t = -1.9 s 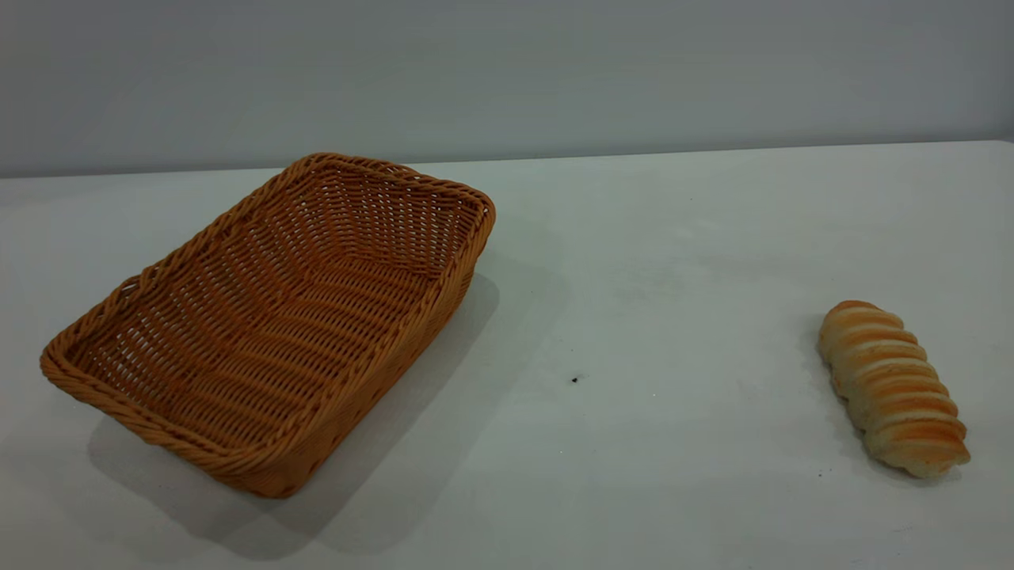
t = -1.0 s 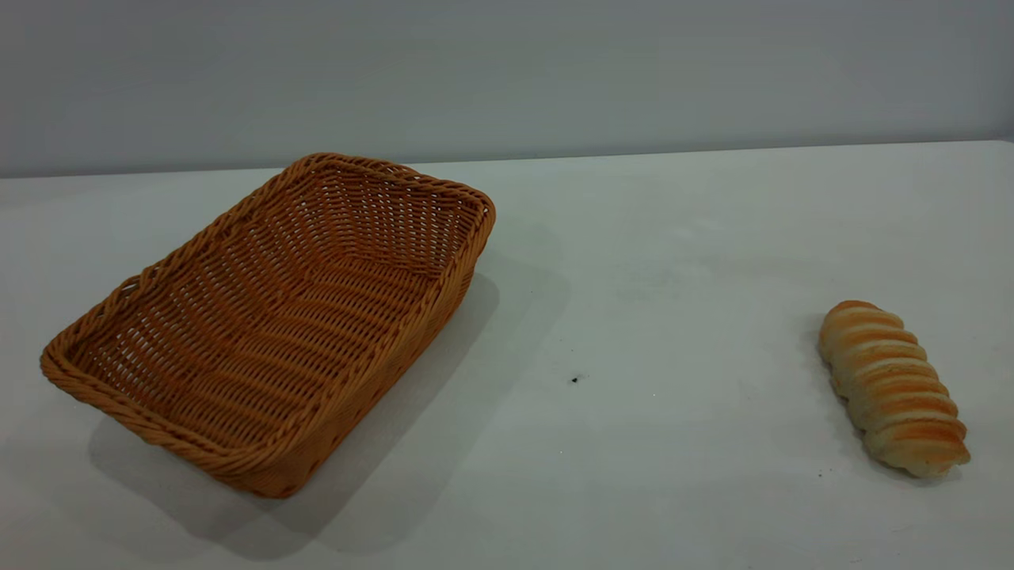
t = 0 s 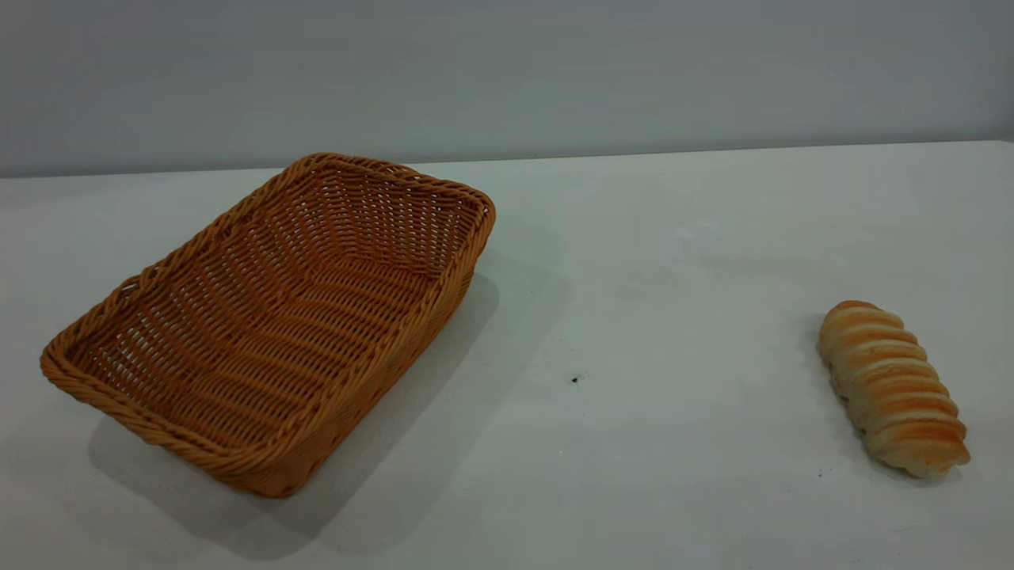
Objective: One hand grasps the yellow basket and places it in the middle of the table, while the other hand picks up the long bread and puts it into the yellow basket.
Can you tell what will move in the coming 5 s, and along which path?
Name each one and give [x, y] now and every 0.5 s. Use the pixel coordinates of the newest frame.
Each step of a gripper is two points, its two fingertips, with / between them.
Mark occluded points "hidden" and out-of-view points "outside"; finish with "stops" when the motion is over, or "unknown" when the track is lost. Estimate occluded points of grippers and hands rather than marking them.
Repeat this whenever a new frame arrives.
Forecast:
yellow-brown wicker basket: [272, 321] [272, 321] [272, 321] [272, 321] [272, 321] [272, 321] [281, 320] [316, 317] [353, 313] [361, 263] [397, 281]
robot's left gripper: outside outside outside outside outside/[79, 312] [9, 450]/[116, 404] [64, 431]/[159, 387] [107, 449]/[192, 406] [173, 400]/[187, 393] [161, 289]/[174, 282] [197, 293]/[212, 289]

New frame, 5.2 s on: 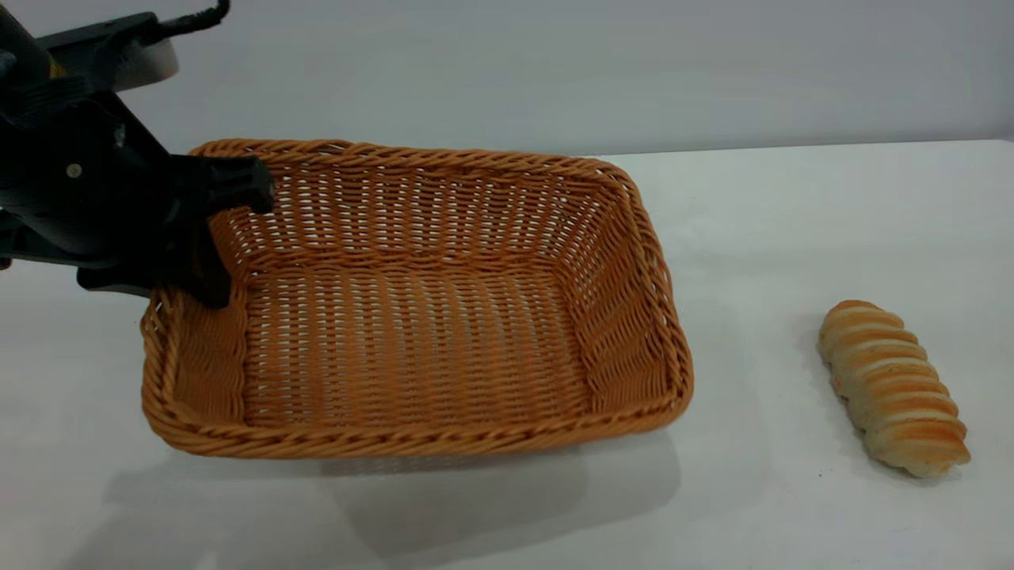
yellow-brown wicker basket: [417, 302] [476, 323] [515, 320] [526, 325] [529, 334] stops
robot's left gripper: [206, 293]/[221, 290] [276, 290]/[290, 289] [322, 307]/[335, 306] [302, 312]/[351, 308] [292, 293]/[360, 287] [101, 138]/[180, 126] outside outside outside outside outside
robot's right gripper: outside outside outside outside outside outside [995, 238]/outside [914, 313]/[993, 299] [869, 338]/[937, 323] [852, 378]/[917, 364] [854, 398]/[908, 385]

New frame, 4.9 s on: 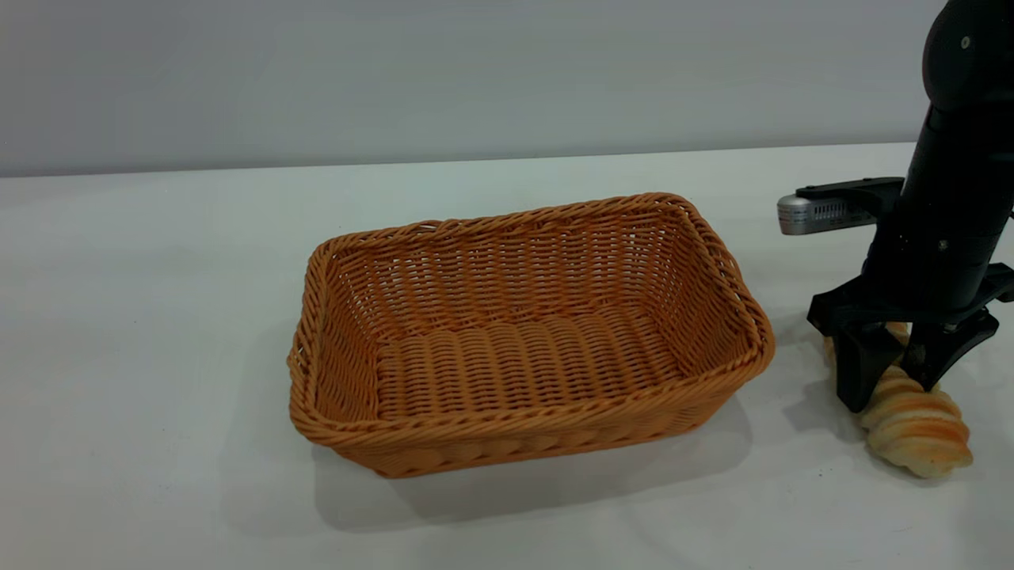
long ridged bread: [897, 391] [891, 371] [886, 249] [720, 226] [629, 248] [564, 305] [545, 348] stops
robot's right gripper: [850, 402]/[912, 388] [886, 377]/[892, 376] [892, 231]/[898, 230] [703, 215]/[708, 213] [593, 233]/[598, 231] [576, 264]/[601, 251] [570, 274]/[617, 248] [612, 173]/[655, 145] outside outside outside

